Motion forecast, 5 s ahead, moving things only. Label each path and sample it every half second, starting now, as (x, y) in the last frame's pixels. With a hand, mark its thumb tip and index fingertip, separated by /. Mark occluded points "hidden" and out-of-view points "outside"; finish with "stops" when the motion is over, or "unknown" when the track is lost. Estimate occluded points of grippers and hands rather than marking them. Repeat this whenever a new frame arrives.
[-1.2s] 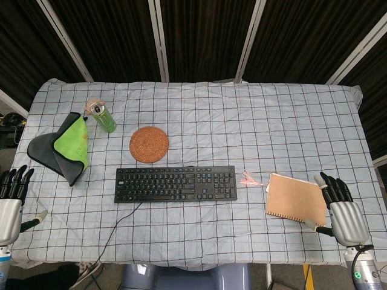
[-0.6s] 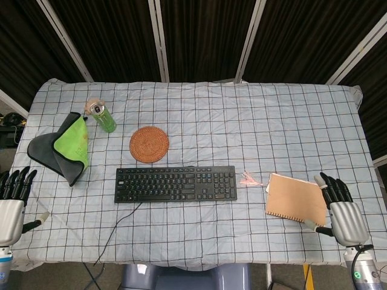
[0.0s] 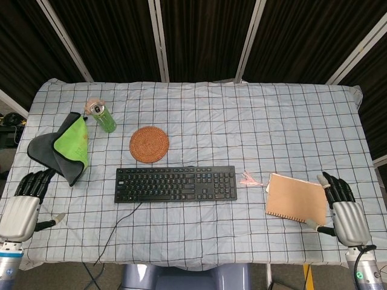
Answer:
left hand: (64, 214)/(54, 171) (84, 194)/(92, 163) (104, 192)/(117, 170) (117, 193)/(131, 177) (126, 195)/(141, 180) (133, 195)/(148, 181) (134, 198)/(149, 183) (132, 197)/(147, 182) (131, 198)/(145, 183) (131, 198)/(145, 183) (132, 182)/(144, 161)
right hand: (307, 221)/(319, 176) (309, 219)/(322, 175) (311, 218)/(325, 173) stops

